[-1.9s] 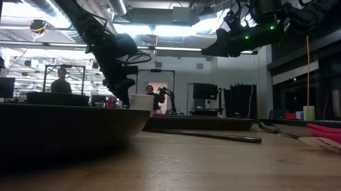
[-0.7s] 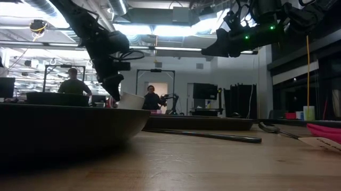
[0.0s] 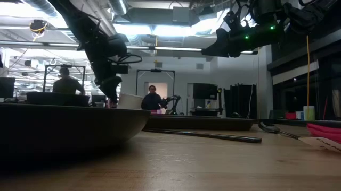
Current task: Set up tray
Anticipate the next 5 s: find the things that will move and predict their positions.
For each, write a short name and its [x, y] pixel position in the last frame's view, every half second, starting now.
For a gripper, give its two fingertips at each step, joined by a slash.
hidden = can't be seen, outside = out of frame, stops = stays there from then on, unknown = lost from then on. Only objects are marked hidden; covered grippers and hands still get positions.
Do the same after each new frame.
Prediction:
robot's left gripper: [114, 102]/[115, 102] [114, 103]/[115, 103] [116, 103]/[116, 103] [116, 102]/[117, 103] [114, 102]/[115, 103] [118, 87]/[118, 88] [116, 71]/[117, 72] [119, 64]/[119, 64] [114, 55]/[114, 55] [101, 58]/[101, 58] [77, 77]/[77, 76]
robot's right gripper: [201, 53]/[202, 53] [201, 53]/[202, 53] [201, 53]/[202, 53] [201, 53]/[202, 53] [201, 53]/[202, 53] [201, 53]/[202, 53] [201, 53]/[202, 53] [202, 58]/[203, 59] [199, 52]/[199, 52] [206, 54]/[206, 54] [211, 58]/[211, 59]

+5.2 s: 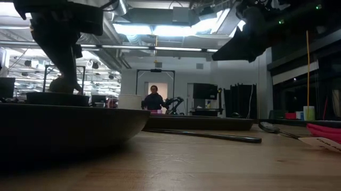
dark round plate: [59, 130] [58, 127] [58, 125] [60, 119] [63, 114] [84, 78] [112, 81] [125, 94] [130, 99] [130, 102] [128, 104]
robot's left gripper: [74, 82]/[73, 80] [50, 100]/[50, 96] [33, 119]/[29, 119] [19, 125]/[18, 125] [45, 98]/[45, 98] [75, 69]/[75, 69] [90, 75]/[90, 75] [100, 83]/[100, 83] [105, 90]/[106, 90] [103, 93]/[103, 93] [101, 96]/[101, 96]

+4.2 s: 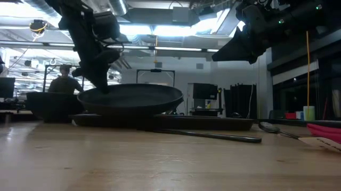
dark round plate: [131, 100] [129, 103] [127, 105] [126, 107] [127, 111] stops
robot's left gripper: [105, 92]/[105, 92] [102, 93]/[102, 93] [100, 100]/[100, 100] [103, 100]/[103, 100] [103, 99]/[104, 99] [104, 99]/[106, 99] [107, 82]/[108, 81] [84, 62]/[84, 62] [62, 69]/[64, 69] [54, 85]/[56, 86] [55, 88]/[57, 89]
robot's right gripper: [212, 58]/[212, 59] [212, 58]/[212, 59] [212, 58]/[212, 59] [212, 59]/[212, 60] [212, 60]/[212, 60] [212, 60]/[212, 61] [213, 62]/[213, 62] [207, 50]/[207, 50] [206, 52]/[207, 52] stops

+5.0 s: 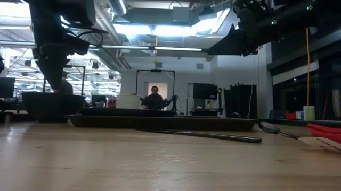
black bowl: [53, 107] [55, 105] [57, 104] [59, 102] [77, 82] [106, 70] [123, 79] [126, 89] [126, 94] [127, 98] [129, 100]
robot's left gripper: [55, 88]/[57, 89] [53, 96]/[53, 98] [59, 101]/[58, 102] [60, 98]/[60, 98] [75, 76]/[75, 76] [108, 62]/[108, 62] [122, 70]/[122, 70] [121, 87]/[121, 87] [122, 90]/[122, 90] [123, 90]/[123, 90] [125, 92]/[125, 92]

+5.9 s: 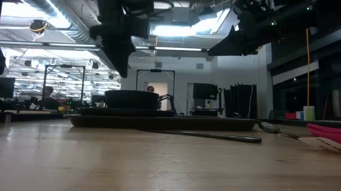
robot's left gripper: [123, 76]/[122, 76] [122, 50]/[122, 50] [112, 42]/[112, 42] [113, 30]/[112, 30] [110, 27]/[110, 27] stops
robot's right gripper: [207, 53]/[207, 53] [207, 53]/[207, 53] [207, 55]/[208, 55] [213, 45]/[213, 45] [253, 42]/[253, 42] [310, 36]/[310, 36] outside outside outside outside outside

